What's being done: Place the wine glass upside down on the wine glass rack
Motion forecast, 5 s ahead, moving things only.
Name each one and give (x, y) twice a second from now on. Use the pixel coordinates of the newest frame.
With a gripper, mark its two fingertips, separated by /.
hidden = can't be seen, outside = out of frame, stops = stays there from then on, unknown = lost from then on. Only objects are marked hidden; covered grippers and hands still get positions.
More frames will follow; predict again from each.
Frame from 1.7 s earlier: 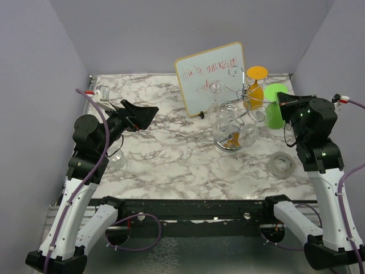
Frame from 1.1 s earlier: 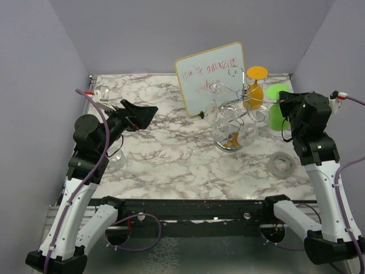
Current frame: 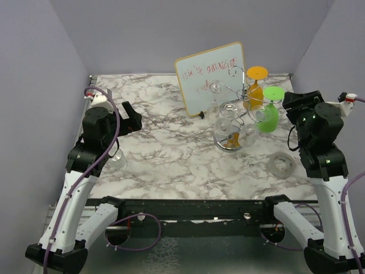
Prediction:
clear ribbed wine glass: (117, 158) (117, 158) (117, 158) (124, 152) (143, 130) (153, 99) (145, 91) (138, 82) (132, 76) (131, 77) (137, 81)
robot's left gripper: (120, 120)/(141, 115) (117, 142)/(130, 136) (117, 153)/(127, 148) (127, 149)/(127, 149) (149, 123)/(149, 123) (151, 95)/(151, 95) (121, 79)/(121, 79) (119, 77)/(119, 77) (125, 77)/(125, 77) (125, 78)/(125, 78) (131, 84)/(129, 85)
robot's right gripper: (289, 93)/(295, 102) (288, 90)/(295, 98) (288, 90)/(296, 98) (288, 90)/(296, 98) (262, 73)/(271, 77) (200, 65)/(208, 63) (156, 76)/(166, 78) (138, 74)/(145, 82) (132, 72)/(136, 81) (128, 71)/(132, 78) (135, 76)/(142, 80)

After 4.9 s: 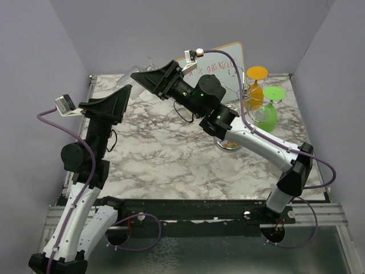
clear ribbed wine glass: (135, 80) (145, 85) (155, 90) (161, 96) (161, 102) (161, 104) (162, 106) (163, 114) (163, 115) (165, 117) (167, 123)
robot's left gripper: (130, 84)/(128, 85) (137, 92)/(138, 92) (131, 95)/(147, 102) (149, 104)/(163, 118) (161, 114)/(169, 123) (161, 114)/(170, 126) (162, 116)/(169, 126) (163, 119)/(170, 131) (164, 118)/(170, 130) (166, 119)/(172, 130) (170, 131)/(175, 140)
robot's right gripper: (133, 75)/(140, 80) (145, 72)/(154, 75) (153, 77)/(164, 77) (155, 101)/(164, 97) (154, 110)/(162, 104) (154, 112)/(162, 104) (154, 114)/(163, 106) (159, 105)/(170, 97) (162, 101)/(170, 96) (162, 101)/(171, 97) (158, 112)/(169, 109)

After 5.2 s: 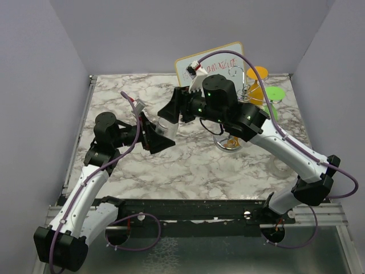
clear ribbed wine glass: (168, 126) (167, 127) (166, 128) (165, 127) (166, 120) (177, 98) (198, 77) (215, 70) (222, 71) (221, 74) (220, 77)
robot's left gripper: (169, 132)/(175, 141) (167, 132)/(174, 142) (165, 132)/(173, 143) (168, 135)/(173, 143) (167, 127)/(173, 137) (173, 101)/(181, 110) (197, 80)/(204, 90) (212, 72)/(217, 83) (219, 71)/(222, 84) (220, 74)/(222, 87) (220, 75)/(223, 88)
robot's right gripper: (159, 113)/(170, 110) (159, 115)/(170, 112) (158, 117)/(169, 115) (157, 116)/(167, 114) (164, 98)/(180, 94) (193, 81)/(211, 79) (217, 79)/(234, 78) (223, 83)/(242, 84) (229, 83)/(248, 86) (226, 76)/(247, 79) (225, 64)/(243, 68)

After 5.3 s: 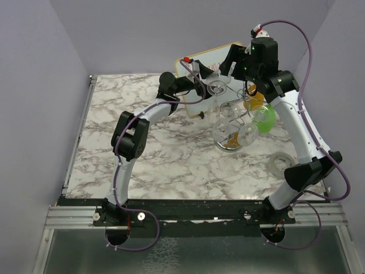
clear ribbed wine glass: (220, 78) (220, 78) (220, 79) (222, 79) (225, 80) (228, 80) (233, 81) (236, 79) (233, 77) (230, 75) (229, 76)
robot's left gripper: (220, 74)/(223, 88) (219, 74)/(222, 87) (218, 74)/(221, 87) (216, 76)/(219, 90) (214, 75)/(218, 92) (208, 79)/(212, 96) (204, 77)/(209, 94) (195, 77)/(202, 93) (182, 78)/(194, 92) (169, 80)/(184, 91) (163, 83)/(179, 92)
robot's right gripper: (221, 67)/(238, 71) (222, 67)/(235, 70) (222, 67)/(235, 69) (221, 71)/(233, 72) (223, 69)/(236, 70) (225, 72)/(239, 71) (231, 74)/(244, 72) (234, 71)/(248, 68) (234, 67)/(248, 63) (229, 66)/(242, 62) (223, 70)/(236, 64)

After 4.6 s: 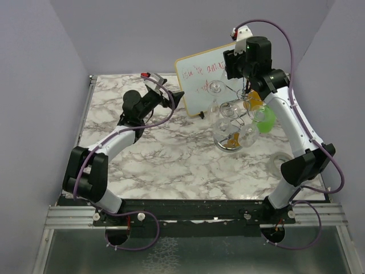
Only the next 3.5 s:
robot's left gripper: (168, 80)/(183, 91) (162, 83)/(179, 91) (152, 78)/(172, 85) (148, 82)/(168, 89) (147, 82)/(167, 89) (146, 83)/(166, 90) (138, 94)/(159, 97) (120, 111)/(143, 114)
robot's right gripper: (227, 67)/(240, 62) (223, 70)/(236, 64) (222, 70)/(235, 65) (224, 73)/(237, 66) (222, 77)/(235, 69) (219, 77)/(235, 68) (242, 72)/(267, 67) (291, 106)/(318, 112)

